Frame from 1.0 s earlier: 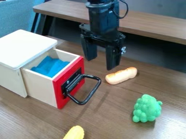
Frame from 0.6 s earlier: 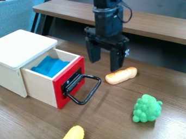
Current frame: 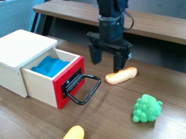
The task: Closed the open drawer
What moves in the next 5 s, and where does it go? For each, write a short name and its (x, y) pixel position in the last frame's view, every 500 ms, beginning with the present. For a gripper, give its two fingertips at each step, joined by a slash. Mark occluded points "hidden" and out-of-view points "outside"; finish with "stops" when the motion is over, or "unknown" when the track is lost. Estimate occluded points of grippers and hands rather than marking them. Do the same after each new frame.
wooden drawer with red front and black handle: (56, 77) (56, 77) (56, 76) (54, 76) (49, 73) (40, 70) (32, 67) (27, 65) stops
black robot gripper: (97, 63)/(117, 71) (90, 77)/(112, 85) (84, 82)/(104, 89) (78, 81)/(98, 89) (69, 78)/(87, 86) (55, 74)/(74, 82) (42, 75)/(61, 83) (34, 73)/(54, 82) (32, 69)/(52, 82) (51, 74)/(69, 83) (67, 71)/(85, 79)

